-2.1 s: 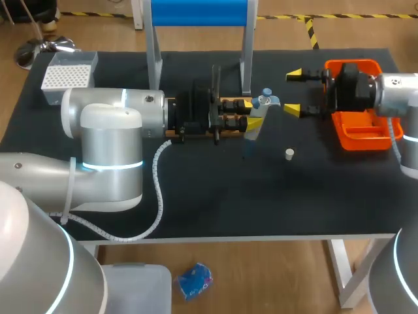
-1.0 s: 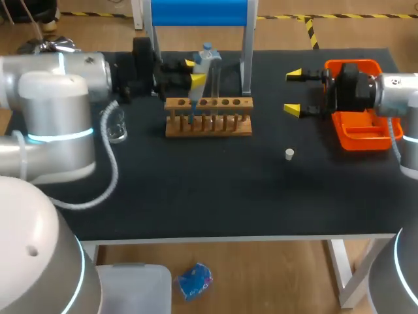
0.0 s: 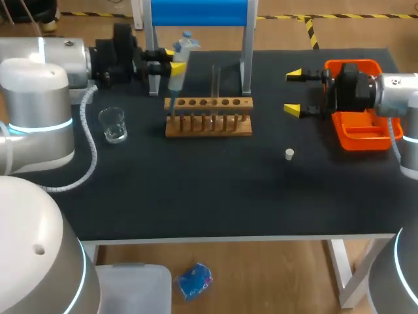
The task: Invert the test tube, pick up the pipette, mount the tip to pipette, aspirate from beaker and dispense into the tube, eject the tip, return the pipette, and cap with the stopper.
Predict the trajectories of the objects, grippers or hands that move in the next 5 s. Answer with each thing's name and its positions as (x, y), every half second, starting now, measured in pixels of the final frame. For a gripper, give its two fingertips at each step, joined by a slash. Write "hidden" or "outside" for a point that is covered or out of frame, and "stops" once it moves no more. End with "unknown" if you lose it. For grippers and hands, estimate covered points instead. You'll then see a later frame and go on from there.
white and blue pipette: (180, 65) (170, 44) (168, 29) (170, 30) (170, 30) (170, 30) (170, 30) (170, 30) (170, 29) (170, 28) (170, 26)
robot's left gripper: (181, 57)/(184, 63) (161, 27)/(165, 32) (170, 20)/(175, 24) (171, 21)/(176, 25) (171, 21)/(176, 25) (171, 21)/(176, 25) (171, 21)/(176, 25) (171, 21)/(176, 25) (171, 21)/(176, 25) (167, 13)/(173, 16) (172, 13)/(179, 15)
robot's right gripper: (282, 106)/(284, 79) (282, 106)/(284, 79) (282, 106)/(284, 79) (277, 88)/(281, 63) (249, 46)/(257, 23) (228, 35)/(236, 14) (219, 38)/(228, 17) (215, 38)/(224, 17) stops

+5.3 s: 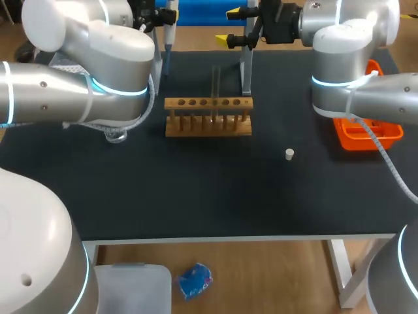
robot's left gripper: (169, 11)/(176, 13) (163, 9)/(170, 10) (163, 9)/(171, 9) (160, 10)/(168, 10) (159, 12)/(166, 12) (158, 10)/(166, 10) (160, 13)/(167, 13) (159, 17)/(171, 17) (154, 13)/(182, 13) (160, 4)/(187, 10) (167, 17)/(186, 35)

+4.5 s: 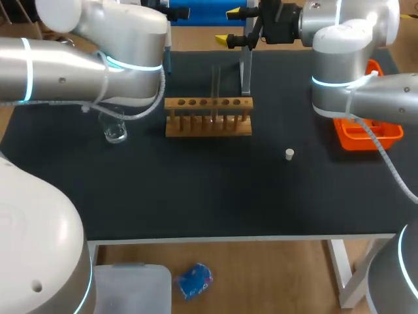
robot's left gripper: (160, 4)/(187, 10) (167, 17)/(186, 35) (166, 34)/(179, 55) (166, 34)/(178, 56) (173, 49)/(186, 71) (177, 51)/(190, 73) stops
robot's right gripper: (214, 38)/(224, 17) (214, 38)/(224, 17) (214, 38)/(224, 17) (214, 38)/(224, 17) (214, 38)/(224, 17) (214, 38)/(224, 17) (245, 47)/(252, 23) (279, 71)/(283, 46) (281, 80)/(285, 55) (282, 118)/(288, 95) (284, 142)/(292, 120)

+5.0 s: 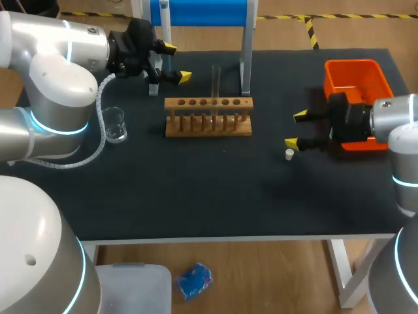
small white stopper: (289, 154) (289, 154) (289, 154) (289, 154) (289, 154) (289, 154) (289, 155) (288, 141) (287, 127) (279, 96) (264, 70)
robot's right gripper: (284, 142)/(292, 120) (286, 157)/(292, 135) (282, 164)/(287, 142) (282, 160)/(285, 148) (283, 158)/(285, 147) (283, 158)/(285, 148) (284, 155)/(285, 151) (284, 153)/(285, 149) (284, 138)/(285, 134) (276, 93)/(278, 89) (260, 63)/(261, 59)

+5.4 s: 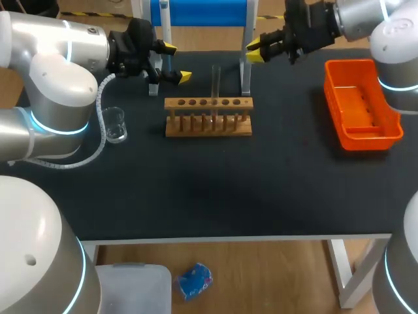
small white stopper: (250, 59) (239, 58) (236, 58) (232, 58) (226, 59) (221, 61) (218, 64) stops
robot's right gripper: (245, 57)/(245, 52) (234, 57)/(234, 52) (231, 56)/(231, 51) (228, 56)/(228, 51) (219, 57)/(219, 53) (214, 58)/(214, 54) (213, 61)/(213, 57) stops

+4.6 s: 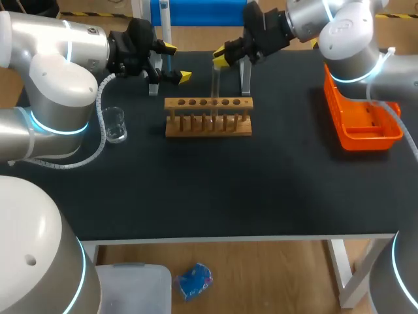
robot's right gripper: (212, 63)/(212, 59) (212, 62)/(212, 58) (212, 61)/(212, 57) (212, 66)/(212, 62) (212, 69)/(213, 66) (212, 65)/(213, 49) (213, 61)/(212, 48) (210, 53)/(210, 53) (208, 55)/(208, 55) (208, 59)/(208, 59) (208, 61)/(208, 61)

